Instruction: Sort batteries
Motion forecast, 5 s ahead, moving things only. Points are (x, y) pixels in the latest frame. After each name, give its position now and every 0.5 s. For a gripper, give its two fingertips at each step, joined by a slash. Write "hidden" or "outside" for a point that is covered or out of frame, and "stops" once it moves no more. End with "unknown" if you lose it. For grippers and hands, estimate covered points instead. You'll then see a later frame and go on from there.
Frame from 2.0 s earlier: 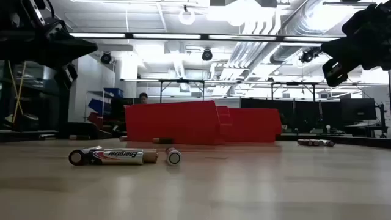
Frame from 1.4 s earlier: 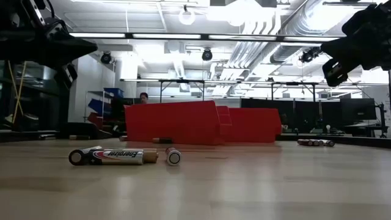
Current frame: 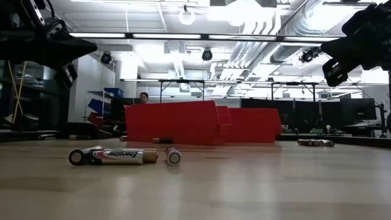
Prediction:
black and copper battery: hidden hidden hidden hidden hidden hidden hidden (46, 108) (169, 86) hidden hidden
robot's left gripper: (96, 49)/(96, 49) (96, 49)/(96, 49) (98, 49)/(98, 49) (89, 30)/(88, 29) outside outside outside (105, 80)/(103, 79) (177, 88)/(178, 88) (176, 70)/(179, 67) (144, 89)/(144, 88)

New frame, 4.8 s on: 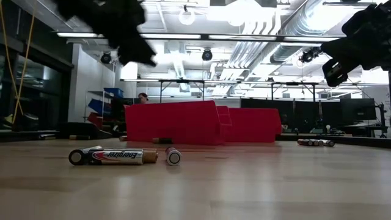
robot's left gripper: (155, 67)/(155, 58) (151, 109)/(154, 109) (160, 131)/(164, 133) (158, 146)/(163, 147) (170, 84)/(170, 82) (147, 100)/(150, 98) (110, 90)/(117, 92) (77, 119)/(83, 123) (86, 132)/(87, 137) (82, 137)/(81, 142) (78, 136)/(76, 140)

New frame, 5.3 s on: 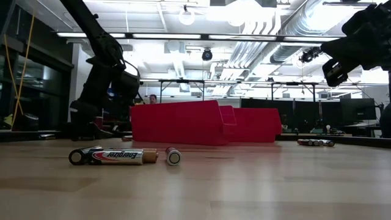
black and copper battery: (81, 137) (79, 128) (110, 101) (162, 81) hidden hidden hidden hidden hidden hidden hidden
black battery: (85, 156) (85, 156) (85, 156) (85, 156) (85, 156) (85, 156) (85, 156) (85, 156) (85, 156) (100, 137) (164, 71)
silver Energizer battery: (116, 157) (116, 157) (116, 157) (116, 157) (116, 157) (116, 157) (116, 157) (116, 157) (118, 157) (125, 157) (128, 157)
silver battery: (316, 142) (316, 142) (316, 142) (318, 142) (320, 142) (325, 142) (327, 143) stops
silver battery: (327, 143) (327, 143) (327, 143) (328, 143) (329, 143) (334, 143) stops
robot's left gripper: (76, 139)/(73, 140) (67, 137)/(67, 137) (115, 95)/(116, 95) (163, 93)/(165, 92) (159, 81)/(163, 79) (165, 61)/(168, 56) (80, 56)/(54, 46) (111, 113)/(81, 122) (103, 152)/(70, 158) (70, 157)/(64, 157) (174, 65)/(174, 65)

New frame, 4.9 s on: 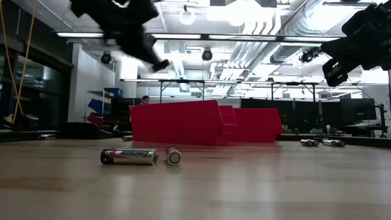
black battery: (161, 65) (176, 90) hidden hidden hidden hidden hidden hidden hidden hidden hidden
robot's left gripper: (165, 68)/(164, 68) (177, 90)/(177, 91) (187, 13)/outside (281, 23)/(282, 4) outside outside outside (304, 17)/(304, 17) (236, 27)/(235, 25) outside/(377, 56) (389, 176)/(370, 193)

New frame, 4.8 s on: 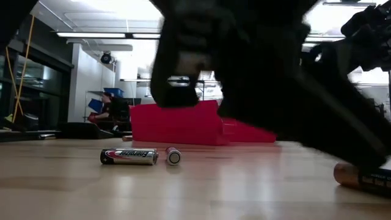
black and copper battery: (371, 180) (366, 180) (311, 132) (232, 60) hidden hidden hidden hidden hidden hidden hidden
robot's left gripper: outside/(389, 156) outside (261, 122)/(258, 120) (198, 77)/(199, 76) (184, 76)/(186, 73) outside outside outside outside outside outside
robot's right gripper: (322, 50)/(322, 50) (321, 52)/(321, 52) (321, 52)/(321, 52) (321, 52)/(321, 52) (321, 52)/(321, 52) (307, 24)/(307, 24) (266, 1)/(266, 1) outside outside stops

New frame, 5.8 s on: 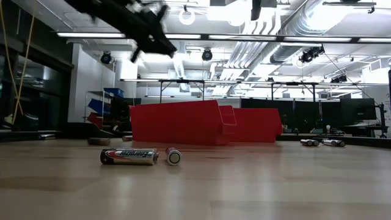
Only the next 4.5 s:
black and copper battery: (99, 141) (126, 140) (133, 139) stops
silver battery: hidden hidden hidden hidden hidden hidden hidden (170, 77) (208, 87) hidden
robot's left gripper: (176, 55)/(177, 53) (210, 89)/(212, 88) (189, 79)/(197, 73) (29, 36)/(10, 13) outside outside outside (186, 62)/(187, 61) (212, 93)/(214, 92) (178, 88)/(187, 83)

